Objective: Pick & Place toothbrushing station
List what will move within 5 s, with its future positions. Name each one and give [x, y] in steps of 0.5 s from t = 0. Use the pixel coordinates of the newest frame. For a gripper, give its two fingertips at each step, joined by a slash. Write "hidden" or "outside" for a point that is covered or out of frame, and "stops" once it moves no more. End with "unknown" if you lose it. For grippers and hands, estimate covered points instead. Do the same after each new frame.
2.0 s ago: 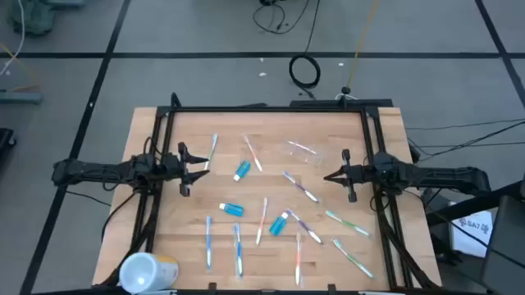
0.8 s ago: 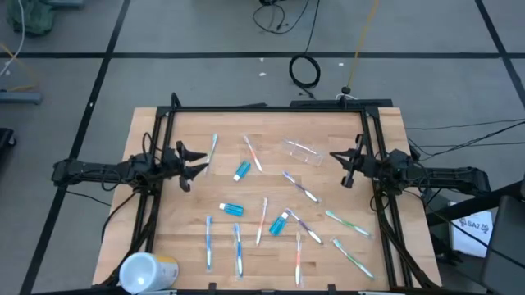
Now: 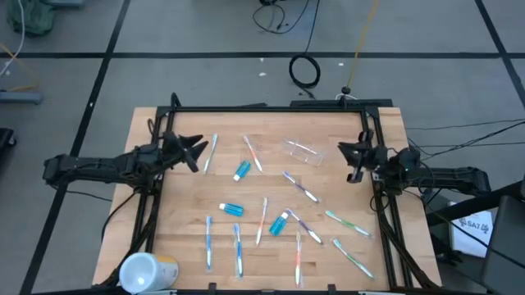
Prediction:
green and white toothbrush: [211, 152] [211, 152] [211, 152] [211, 152] [212, 153] [241, 137] [255, 132] [268, 127] [287, 125] [290, 129] [291, 130]
robot's left gripper: [205, 136]/[210, 142] [212, 130]/[219, 135] [208, 138]/[216, 141] [211, 145]/[219, 148] [219, 145]/[220, 145] [248, 128]/[248, 128] [266, 121]/[266, 121] [273, 121]/[273, 122] [293, 113]/[293, 114] [293, 122]/[294, 123] [291, 122]/[293, 125]
robot's right gripper: [336, 148]/[337, 146] [337, 141]/[338, 140] [339, 138]/[340, 137] [338, 139]/[338, 138] [336, 141]/[336, 140] [333, 143]/[333, 142] [332, 144]/[332, 143] [334, 142]/[334, 141] [340, 137]/[340, 136] stops

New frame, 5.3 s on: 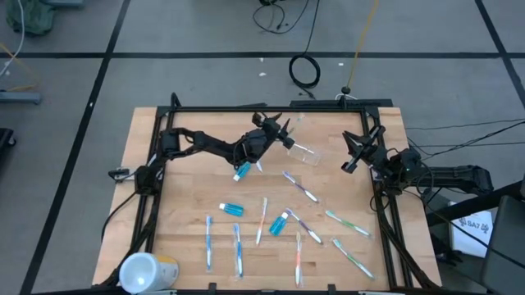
orange and white toothbrush: [253, 153] [253, 153] [253, 153] [254, 154] [249, 149] [261, 143] [284, 151] [295, 159] [298, 160] [299, 160] [304, 160]
small blue mouthwash bottle: [242, 170] [242, 170] [242, 170] [242, 170] [229, 168] [216, 167] stops
robot's left gripper: [283, 114]/[290, 119] [256, 120]/[265, 126] [244, 134]/[253, 138] [248, 146]/[257, 148] [250, 144]/[251, 145] [258, 125]/[259, 126] [289, 153]/[289, 154] [297, 160]/[297, 160] [295, 163]/[295, 164] [297, 160]/[297, 161] [306, 158]/[306, 158]
robot's right gripper: [340, 137]/[340, 136] [338, 139]/[339, 138] [336, 140]/[337, 139] [335, 140]/[336, 139] [335, 141]/[336, 140] [332, 143]/[333, 142] [324, 162]/[324, 156] [309, 173]/[308, 165] [296, 168]/[296, 159] stops

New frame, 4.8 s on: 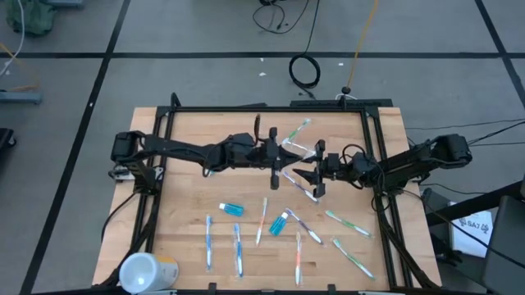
orange and white toothbrush: [300, 160] [304, 160] [304, 157] [307, 152] [311, 148] [313, 147] [316, 144] [325, 138] [329, 135] [324, 140] [321, 143]
robot's left gripper: [303, 158]/[303, 158] [306, 159]/[306, 160] [305, 156]/[305, 159] [300, 140]/[304, 152] [300, 140]/[304, 152] [300, 140]/[304, 152] [300, 140]/[304, 152] [300, 140]/[304, 152] [272, 120]/[278, 131] [241, 119]/[247, 130] [223, 129]/[230, 136]
robot's right gripper: [294, 168]/[294, 159] [294, 165]/[294, 160] [294, 159]/[294, 157] [301, 148]/[302, 146] [307, 140]/[308, 137] [308, 139]/[309, 136] [310, 134]/[311, 132] [321, 123]/[323, 122] [326, 125]/[328, 123] [318, 135]/[320, 134] [317, 141]/[319, 140]

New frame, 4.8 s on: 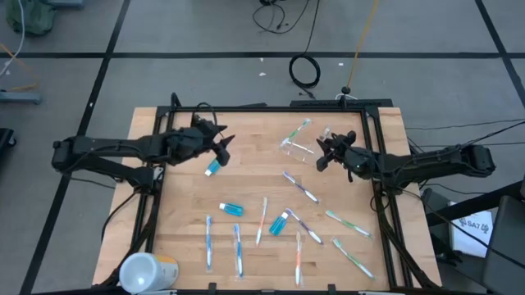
orange and white toothbrush: [322, 143] [319, 143] [312, 140] stops
robot's left gripper: [227, 127]/[234, 135] [220, 126]/[228, 133] [219, 140]/[227, 145] [215, 156]/[222, 161] [208, 164]/[216, 168] [207, 166]/[217, 170] [201, 167]/[210, 170] [206, 165]/[212, 170] [204, 168]/[210, 173] stops

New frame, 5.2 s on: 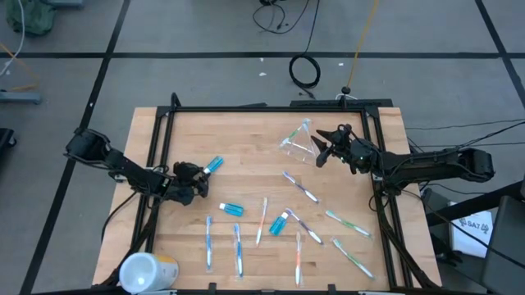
orange and white toothbrush: [310, 139] [310, 139] [310, 139] [310, 139] [310, 139] [311, 139] [311, 136] [311, 132] [310, 134] [307, 140] [302, 146]
small blue mouthwash bottle: [213, 165] [213, 165] [228, 165] [248, 155] [270, 142] [284, 140] hidden hidden hidden hidden hidden
robot's left gripper: [204, 169]/[211, 175] [206, 171]/[209, 173] [221, 170]/[223, 174] [244, 157]/[247, 162] [260, 136]/[261, 141] [281, 138]/[278, 141] [290, 135]/[286, 135] [294, 130]/[290, 129] [297, 135]/[293, 134] [295, 141]/[291, 140] [287, 148]/[284, 146]

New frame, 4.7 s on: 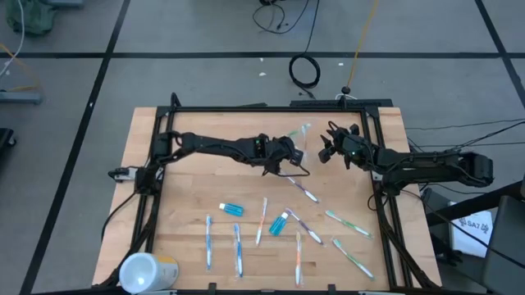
orange and white toothbrush: [305, 143] [300, 148] [296, 151] stops
robot's left gripper: [292, 146]/[288, 144] [285, 149]/[281, 147] [287, 152]/[282, 151] [302, 149]/[291, 148] [291, 127]/[287, 138] [232, 127]/[239, 138] [211, 180]/[218, 190] [204, 213]/[214, 218] [201, 218]/[211, 222] [203, 224]/[212, 230] [205, 223]/[210, 226]

